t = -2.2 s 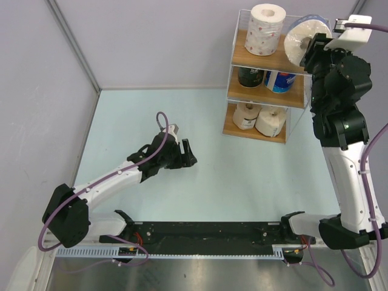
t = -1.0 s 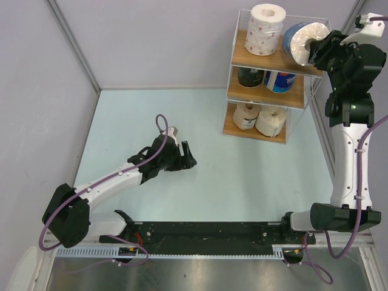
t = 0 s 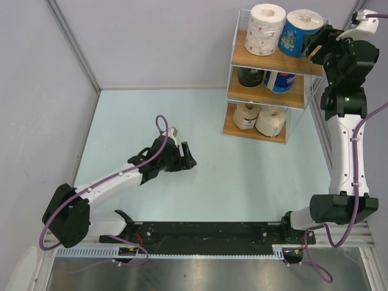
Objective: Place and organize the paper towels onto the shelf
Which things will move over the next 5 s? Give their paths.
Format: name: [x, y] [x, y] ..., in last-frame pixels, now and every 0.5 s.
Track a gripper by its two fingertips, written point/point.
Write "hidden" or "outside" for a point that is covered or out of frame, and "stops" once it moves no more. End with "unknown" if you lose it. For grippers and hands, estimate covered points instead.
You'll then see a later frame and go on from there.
blue-wrapped paper roll: [301, 33] [301, 33] [301, 33] [301, 33] [301, 33] [301, 33] [300, 33] [290, 41] [261, 48] [229, 57] [223, 58]
white paper roll with red dots: [265, 30] [265, 30] [265, 30] [265, 30] [265, 30] [265, 30] [264, 29] [253, 35] [222, 46] [189, 59] [184, 60]
three-tier wood and wire shelf: [274, 79] [274, 79] [274, 79] [274, 79] [274, 79] [274, 79] [273, 79] [264, 83] [239, 91] [210, 100] [207, 102]
black-wrapped paper roll: [251, 72] [251, 72] [251, 72] [251, 72] [251, 72] [251, 72] [251, 72] [242, 77] [217, 89] [190, 102] [186, 104]
dark blue roll with white stripe: [281, 77] [281, 77] [281, 77] [281, 77] [281, 77] [281, 77] [280, 77] [272, 84] [247, 92] [221, 102] [217, 104]
beige paper roll with label: [246, 115] [246, 115] [246, 115] [246, 115] [246, 115] [246, 115] [246, 115] [239, 119] [218, 131] [196, 143] [192, 145]
cream-wrapped paper roll: [271, 120] [271, 120] [271, 120] [271, 120] [271, 120] [271, 120] [271, 120] [264, 127] [244, 135] [223, 144] [219, 146]
robot's left gripper: [180, 165]/[195, 163] [177, 163]/[193, 162] [175, 154]/[194, 153] [177, 147]/[196, 147] [204, 112]/[222, 117] [218, 77]/[235, 81] [226, 78]/[233, 80] [219, 83]/[219, 83] [194, 100]/[194, 100] [167, 117]/[167, 117] [150, 124]/[167, 126]
robot's right gripper: [306, 35]/[326, 39] [301, 53]/[324, 56] [280, 78]/[303, 82] [303, 94]/[324, 107] [299, 97]/[318, 110] [297, 98]/[316, 111] [298, 100]/[317, 112] [296, 102]/[315, 115] [281, 107]/[299, 117] [258, 117]/[274, 120] [249, 135]/[263, 128]

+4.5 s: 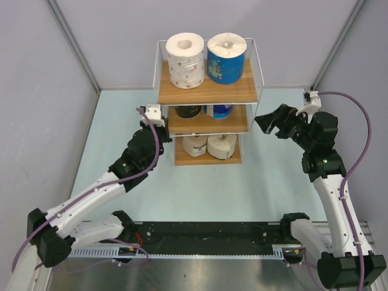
robot's left gripper: [164, 118]/[166, 118] [149, 125]/[167, 127] [126, 129]/[140, 127] [115, 102]/[115, 102] [149, 83]/[149, 83] [165, 86]/[165, 86] [164, 87]/[164, 87] [167, 89]/[167, 89] [175, 91]/[175, 91] [176, 91]/[176, 91] [169, 89]/[169, 89]
robot's right gripper: [257, 117]/[273, 120] [249, 137]/[263, 128] [264, 121]/[282, 118] [282, 113]/[302, 118] [280, 114]/[299, 120] [278, 115]/[297, 121] [278, 116]/[297, 122] [278, 116]/[297, 122] stops

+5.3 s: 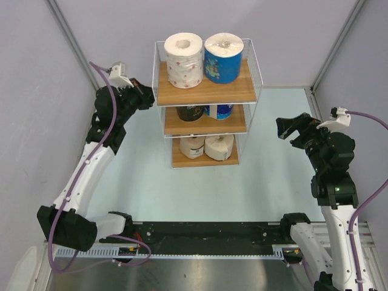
robot's left gripper: [158, 89]/[158, 89] [131, 88]/[131, 88] [134, 59]/[134, 59] [151, 49]/[151, 49] [161, 50]/[161, 50] [166, 53]/[166, 53] [166, 54]/[166, 54] [168, 53]/[168, 53] [171, 53]/[171, 53] [154, 49]/[154, 49] [121, 97]/[140, 96]
robot's right gripper: [278, 118]/[298, 125] [290, 90]/[307, 98] [307, 11]/[307, 11] [273, 16]/[273, 16] [240, 29]/[240, 29] [240, 35]/[240, 35] [236, 41]/[236, 41] [238, 45]/[238, 45] [245, 44]/[245, 44] [272, 39]/[272, 39] [294, 69]/[312, 75]

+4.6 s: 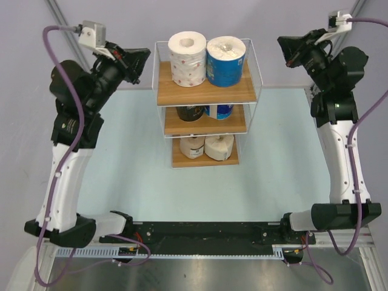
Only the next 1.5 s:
robot's left gripper: [149, 49]/[149, 49] [120, 105]/[142, 103] [121, 144]/[142, 136] [127, 155]/[147, 147]
robot's right gripper: [280, 37]/[280, 37] [291, 76]/[311, 84] [281, 126]/[298, 137] [277, 132]/[294, 143]

